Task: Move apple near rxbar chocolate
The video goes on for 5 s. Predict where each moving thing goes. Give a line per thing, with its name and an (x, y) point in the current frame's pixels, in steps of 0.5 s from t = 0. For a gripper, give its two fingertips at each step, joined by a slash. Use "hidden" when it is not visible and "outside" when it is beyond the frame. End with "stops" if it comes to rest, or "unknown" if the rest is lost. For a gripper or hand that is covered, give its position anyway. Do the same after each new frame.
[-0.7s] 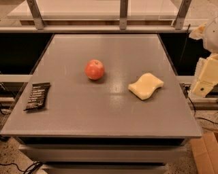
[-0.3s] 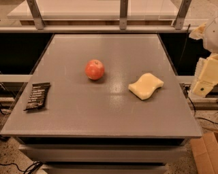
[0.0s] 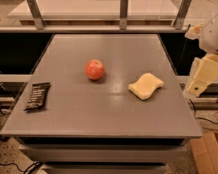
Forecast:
red apple: (95, 70) (95, 70) (95, 70) (95, 70) (95, 70) (95, 70) (95, 70) (93, 68) (91, 67) (83, 68) (75, 68)
robot gripper: (185, 36)/(186, 96) (161, 32)/(166, 88) (140, 34)/(148, 85) (121, 38)/(131, 83) (110, 40)/(122, 82) (103, 41)/(115, 82) (97, 42)/(109, 82) (92, 51)/(102, 79) (87, 61)/(94, 76) (78, 62)/(88, 78) (69, 60)/(82, 77)

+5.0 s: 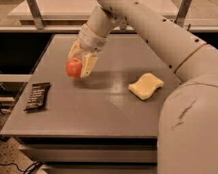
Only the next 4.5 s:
red apple: (75, 68) (70, 71) (65, 74) (60, 77) (56, 79) (52, 82) (50, 83) (48, 85) stops
robot gripper: (69, 60)/(82, 77) (63, 64)/(78, 80) (57, 67)/(73, 83) (52, 69)/(69, 86) (48, 71)/(65, 88) (44, 73)/(62, 90) (42, 74)/(59, 92) (40, 76)/(58, 93) (38, 75)/(56, 92) (36, 71)/(58, 92)

